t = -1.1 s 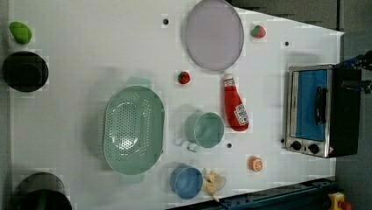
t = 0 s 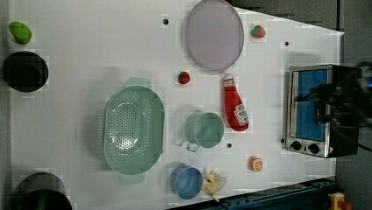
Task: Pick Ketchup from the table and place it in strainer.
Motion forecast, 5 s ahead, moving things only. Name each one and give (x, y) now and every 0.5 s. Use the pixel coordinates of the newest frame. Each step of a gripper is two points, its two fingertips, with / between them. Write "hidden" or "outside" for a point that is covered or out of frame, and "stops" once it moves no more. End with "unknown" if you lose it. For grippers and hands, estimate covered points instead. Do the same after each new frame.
red ketchup bottle: (235, 106) (235, 106) (235, 106) (235, 106) (236, 105) (241, 104) (251, 107) (261, 110) (243, 113) (185, 123) (146, 132)
robot gripper: (295, 99)/(314, 119) (261, 108)/(270, 105) (252, 105)/(262, 106) (235, 113)/(247, 114) (229, 115)/(242, 115) (235, 115)/(247, 115) (244, 120)/(259, 121) (253, 125)/(271, 126) (233, 130)/(251, 131) (173, 140)/(192, 141) (136, 147)/(155, 148)

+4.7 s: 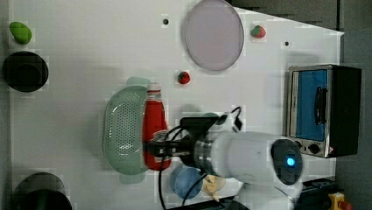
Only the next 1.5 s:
red ketchup bottle: (156, 131) (139, 133) (129, 135) (130, 135)
robot gripper: (144, 147)/(163, 149) (129, 147)/(148, 148) (130, 139)/(146, 141) (142, 129)/(156, 132)

